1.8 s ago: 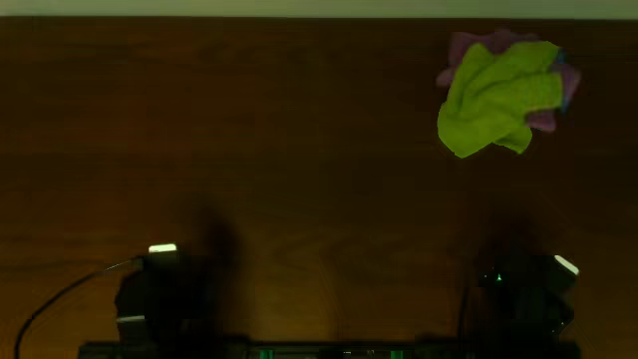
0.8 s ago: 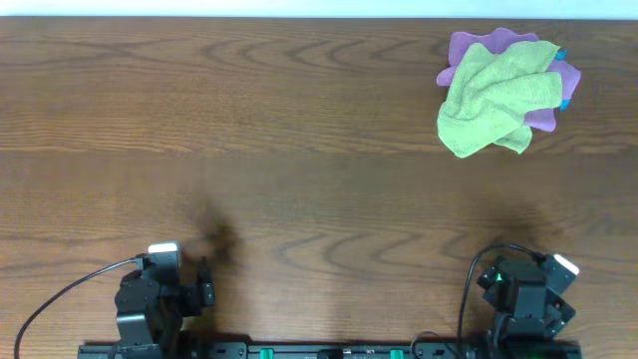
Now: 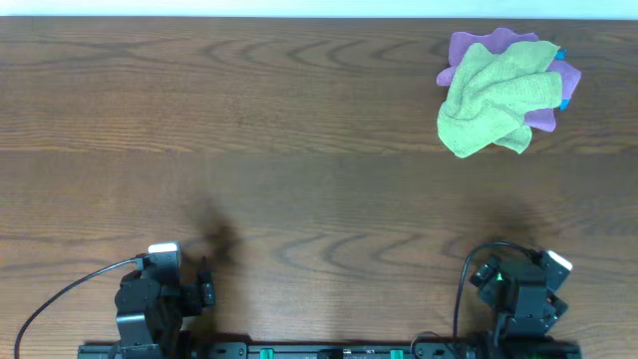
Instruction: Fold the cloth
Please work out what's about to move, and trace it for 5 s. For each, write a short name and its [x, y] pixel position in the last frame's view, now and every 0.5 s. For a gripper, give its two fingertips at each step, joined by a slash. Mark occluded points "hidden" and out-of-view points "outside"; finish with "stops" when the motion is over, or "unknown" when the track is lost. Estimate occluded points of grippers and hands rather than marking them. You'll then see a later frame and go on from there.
light green cloth: [495, 97] [495, 97] [495, 97] [495, 97] [495, 97] [495, 97] [493, 99] [481, 113] [469, 127] [410, 161] [341, 195]
robot's right gripper: [496, 258]/[542, 291] [497, 233]/[546, 265] [522, 174]/[579, 209] [501, 113]/[556, 140] [499, 67]/[553, 80] [489, 61]/[539, 70] [482, 80]/[514, 89] [496, 84]/[496, 84] [496, 74]/[496, 74] [409, 126]/[409, 126] [336, 161]/[336, 161]

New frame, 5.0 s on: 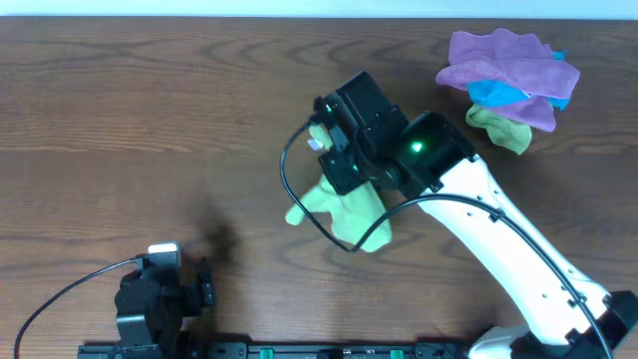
light green cloth: [341, 195] [316, 152] [308, 138] stops
robot's left gripper: [153, 262]/[203, 256] [153, 262]/[203, 256] [153, 262]/[203, 256] [153, 262]/[203, 256] [153, 262]/[203, 256] [154, 228]/[207, 226] [187, 195]/[228, 186] [224, 163]/[245, 140] [259, 178]/[270, 147] [269, 184]/[280, 155] [269, 179]/[277, 160]
robot's right gripper: [336, 161]/[336, 161] [304, 116]/[352, 94] [335, 125]/[383, 112] [351, 157]/[392, 155] [323, 175]/[360, 161] [327, 173]/[365, 159] [338, 167]/[377, 155] [344, 168]/[383, 158] stops

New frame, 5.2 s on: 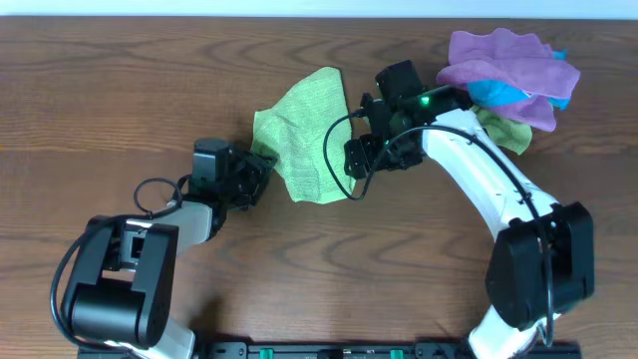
light green cloth: [308, 138] [309, 138] [309, 138] [307, 146] [305, 148] [305, 148] [305, 148] [305, 148] [308, 146] [314, 141] [328, 145]
robot's left gripper: [266, 176]/[273, 158] [278, 164]/[283, 151] [281, 163]/[282, 162] [273, 166]/[273, 165] [274, 150]/[274, 149] [274, 149]/[274, 149] [274, 150]/[275, 149] [275, 150]/[275, 150] [275, 150]/[275, 150] [271, 149]/[271, 148] [269, 155]/[272, 142]
robot's right gripper: [346, 171]/[384, 162] [347, 173]/[385, 165] [347, 174]/[386, 166] [350, 175]/[388, 167] [355, 199]/[389, 194] [337, 197]/[367, 195] [328, 199]/[355, 198] [335, 193]/[345, 192] [344, 196]/[344, 196] [384, 181]/[384, 181] [405, 167]/[405, 167]

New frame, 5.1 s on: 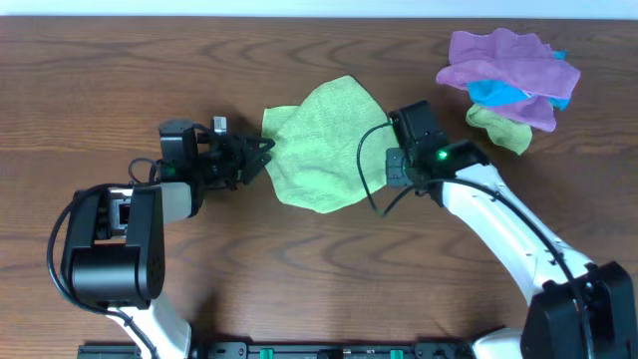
light green cloth: [331, 147] [333, 146] [334, 144] [336, 142] [337, 140] [335, 145] [332, 150] [332, 152] [332, 154] [322, 163] [307, 174]
robot's left gripper: [270, 155]/[273, 142] [278, 175]/[281, 163] [296, 198]/[303, 188] [311, 183]/[312, 182] [316, 163]/[317, 163] [297, 186]/[299, 183] [284, 215]/[291, 208] [289, 216]/[300, 207] [305, 215]/[307, 214] [277, 231]/[277, 230] [262, 222]/[262, 221]
robot's right gripper: [409, 164]/[409, 164] [416, 154]/[416, 154] [417, 150]/[417, 150] [416, 155]/[416, 155] [417, 160]/[417, 160] [417, 161]/[417, 161] [416, 162]/[416, 162] [416, 162]/[416, 162] [416, 162]/[416, 162] [409, 181]/[409, 181] [372, 199]/[372, 199]

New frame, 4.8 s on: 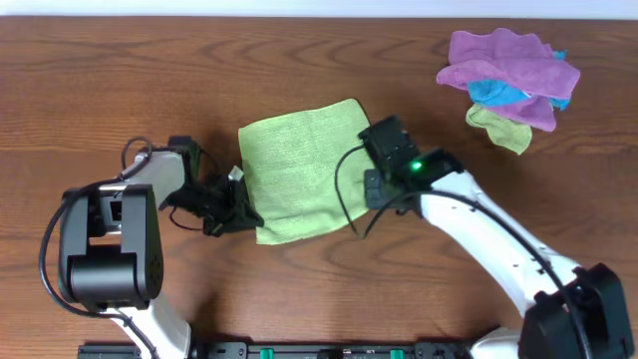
light green cloth: [309, 172] [304, 177] [298, 182] [292, 185] [286, 178] [281, 163] [278, 152] [277, 147] [276, 142] stops
robot's left gripper: [263, 226]/[264, 226] [247, 229]/[247, 229] [241, 232]/[242, 231] [236, 235]/[237, 235] [227, 223]/[227, 222] [212, 189]/[212, 188] [211, 161]/[211, 160] [222, 131]/[223, 130] [218, 121]/[219, 121] stops
robot's right gripper: [385, 191]/[385, 191] [367, 206]/[367, 206] [365, 232]/[365, 232] [358, 238]/[358, 238] [356, 225]/[356, 225] [353, 196]/[353, 196] [352, 154]/[352, 154] [358, 140]/[358, 140] [354, 122]/[354, 122] [351, 129]/[351, 129] [348, 129]/[348, 129]

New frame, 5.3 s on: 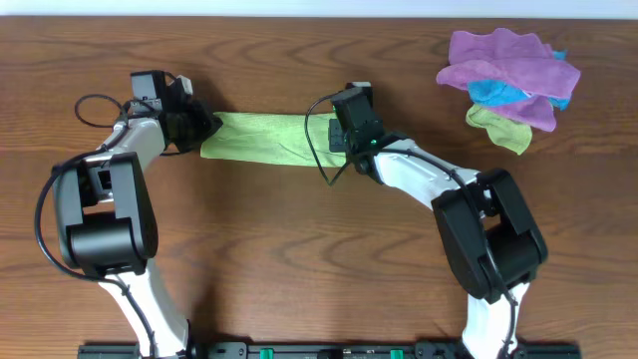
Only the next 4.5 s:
robot's left gripper: [219, 122]/[219, 122] [209, 126]/[222, 116] [195, 127]/[218, 106] [189, 115]/[214, 91] [197, 125]/[220, 100] [199, 144]/[225, 119] [201, 157]/[231, 134] [190, 167]/[224, 145] [193, 157]/[207, 148] [206, 167]/[206, 167]
robot's right gripper: [347, 125]/[347, 125] [342, 132]/[359, 131] [341, 130]/[364, 130] [328, 141]/[351, 141] [318, 139]/[341, 139] [319, 146]/[336, 147] [322, 164]/[344, 165] [314, 158]/[342, 161] [318, 156]/[329, 158] [340, 162]/[340, 162]

